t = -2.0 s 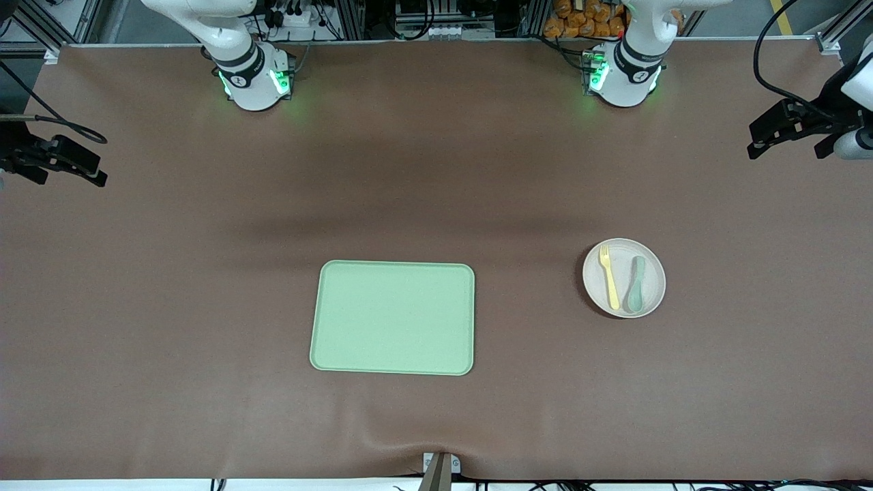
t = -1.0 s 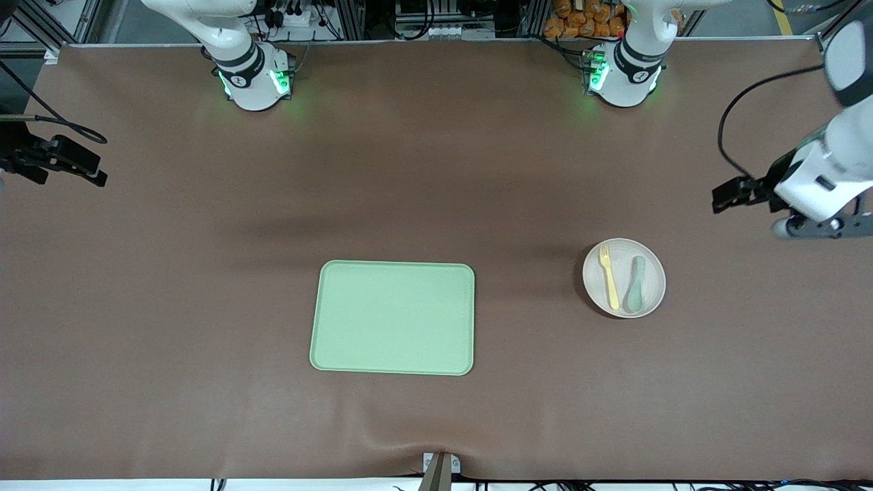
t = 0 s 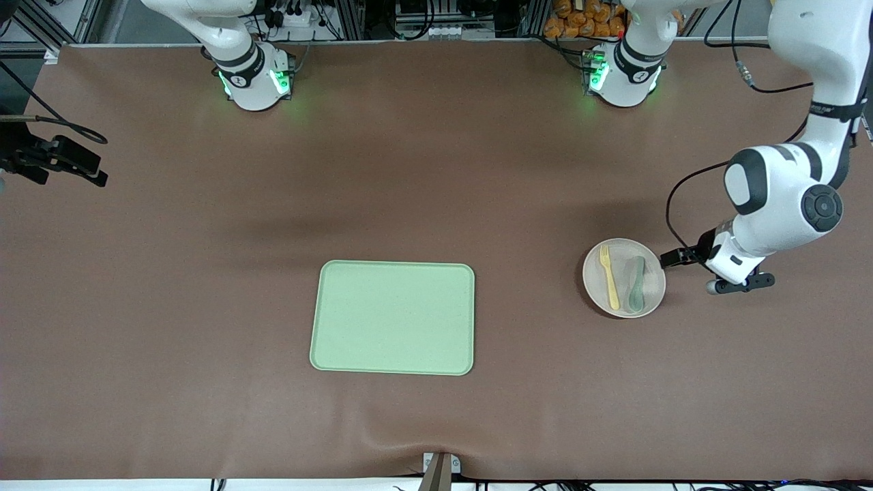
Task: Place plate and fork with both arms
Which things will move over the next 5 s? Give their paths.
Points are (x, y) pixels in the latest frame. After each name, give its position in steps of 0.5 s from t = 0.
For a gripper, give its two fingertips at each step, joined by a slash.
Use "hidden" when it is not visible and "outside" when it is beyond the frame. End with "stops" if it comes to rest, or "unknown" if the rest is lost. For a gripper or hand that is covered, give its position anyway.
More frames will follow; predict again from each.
beige round plate: (623, 278) (623, 278) (623, 278) (625, 278) (625, 279) (619, 281) (584, 291) (514, 283) (479, 288) (445, 293) (411, 299)
yellow fork: (608, 277) (608, 277) (608, 277) (611, 277) (612, 278) (606, 280) (572, 288) (503, 280) (468, 285) (435, 291) (401, 297)
grey-green spoon: (636, 284) (636, 284) (636, 284) (638, 284) (638, 285) (632, 288) (598, 300) (528, 292) (492, 297) (458, 302) (424, 307)
robot's left gripper: (662, 265)/(697, 260) (650, 270)/(679, 265) (655, 269)/(676, 265) (653, 271)/(664, 268) (656, 271)/(658, 270) (651, 273)/(652, 273) (623, 288)/(625, 288) (554, 279)/(556, 279) (490, 283)/(492, 283) (462, 288)/(464, 288) (446, 292)/(448, 292)

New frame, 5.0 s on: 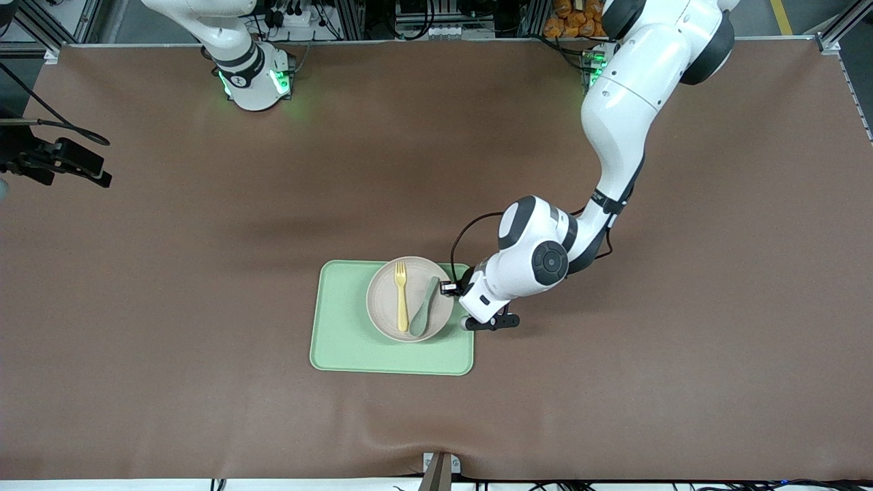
beige round plate: (411, 299) (409, 310) (410, 314) stops
yellow fork: (401, 297) (401, 307) (401, 311) stops
robot's left gripper: (446, 292)/(448, 292) (445, 304)/(447, 304) (445, 305)/(447, 305) (446, 308)/(448, 308) (432, 306)/(448, 305) (427, 296)/(463, 298) (529, 267)/(574, 268) (625, 229)/(677, 222) (665, 215)/(716, 206) (682, 203)/(736, 196) (728, 199)/(783, 195)
robot's right gripper: (54, 180)/(107, 182) (54, 180)/(107, 182) (54, 180)/(108, 181) (55, 179)/(108, 181) (55, 179)/(108, 181) (56, 179)/(109, 181) (56, 179)/(109, 181) (66, 184)/(117, 184) (125, 225)/(172, 220) (225, 267)/(269, 264) (295, 300)/(338, 297)

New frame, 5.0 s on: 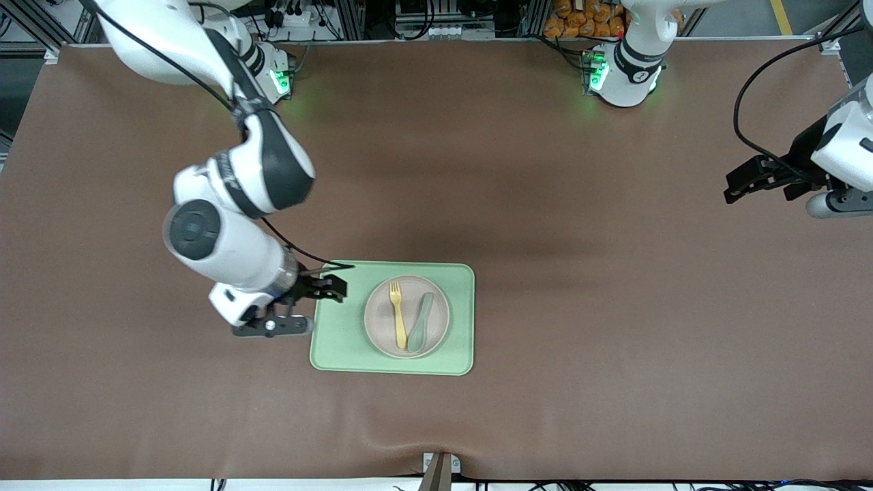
yellow fork: (398, 315) (398, 315) (398, 315) (398, 315) (395, 317) (392, 319) (375, 326) (342, 333) (341, 326) stops
robot's left gripper: (729, 199)/(783, 195) (741, 188)/(796, 184) (742, 177)/(797, 173) (743, 174)/(798, 170) (733, 178)/(789, 175) stops
robot's right gripper: (295, 301)/(339, 298) (349, 312)/(390, 309) (365, 316)/(396, 313) (379, 315)/(402, 311) (384, 311)/(403, 308) (391, 313)/(397, 312) (370, 324)/(377, 324) (338, 327)/(344, 326) (335, 320)/(341, 319) (306, 321)/(338, 320) (222, 320)/(263, 327)

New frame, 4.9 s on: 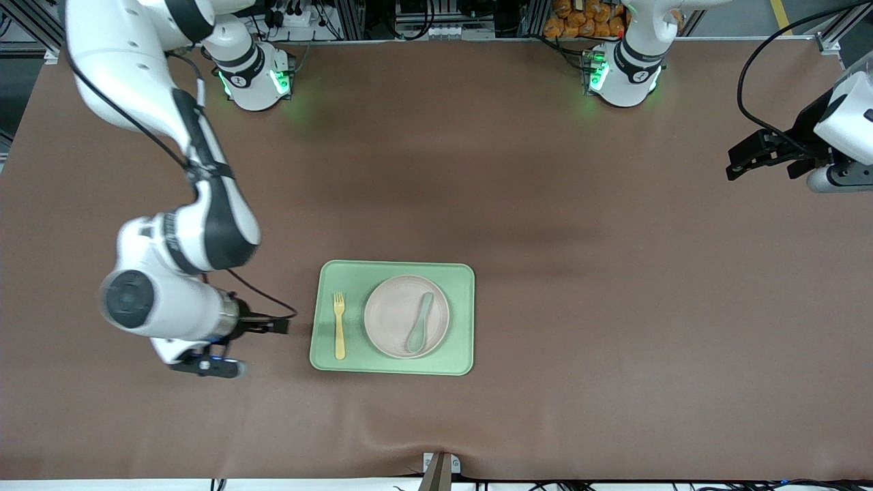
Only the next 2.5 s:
robot's right gripper: (239, 322)/(280, 328) (145, 288)/(189, 296) (126, 235)/(173, 242) (96, 191)/(146, 198) (58, 197)/(110, 204) (54, 195)/(108, 198)

